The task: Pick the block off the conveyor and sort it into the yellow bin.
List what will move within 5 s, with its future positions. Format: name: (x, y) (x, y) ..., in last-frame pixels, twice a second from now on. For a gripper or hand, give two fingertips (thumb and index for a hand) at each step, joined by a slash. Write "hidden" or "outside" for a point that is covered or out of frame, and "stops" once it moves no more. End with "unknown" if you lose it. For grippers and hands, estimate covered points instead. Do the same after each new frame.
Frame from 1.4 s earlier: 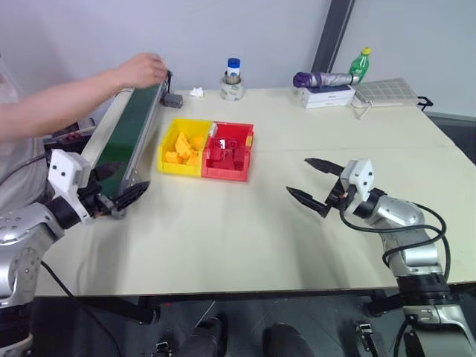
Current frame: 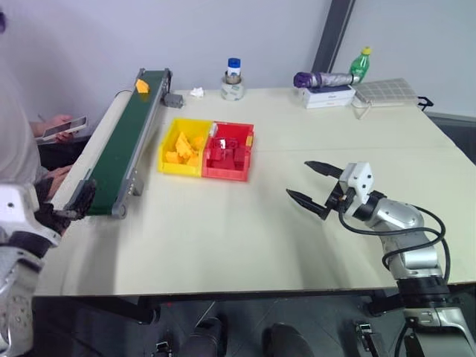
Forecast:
yellow block: (142, 86) (144, 94) (140, 103) (135, 112) (129, 124) (119, 137) (114, 147) (127, 136) (169, 118) (176, 141) (179, 144)
left gripper: (86, 180)/(95, 182) (85, 177)/(93, 176) (91, 177)/(102, 176) (91, 177)/(101, 175) (91, 139)/(103, 139) (97, 128)/(119, 120) (107, 143)/(129, 142) (121, 132)/(137, 131) (163, 111)/(180, 109) (156, 113)/(183, 114) (129, 132)/(158, 147)
human hand on the left: (72, 117)/(77, 131) (70, 122)/(77, 132) (77, 117)/(80, 129) (69, 118)/(77, 130) (75, 117)/(79, 129) outside outside (67, 118)/(74, 132) (63, 121)/(72, 132) (64, 121)/(69, 132) outside
human hand on the right: (65, 169)/(73, 167) (69, 165)/(80, 161) (70, 165)/(80, 161) (70, 163)/(81, 158) outside outside outside outside (61, 168)/(72, 164) (62, 164)/(74, 160) outside

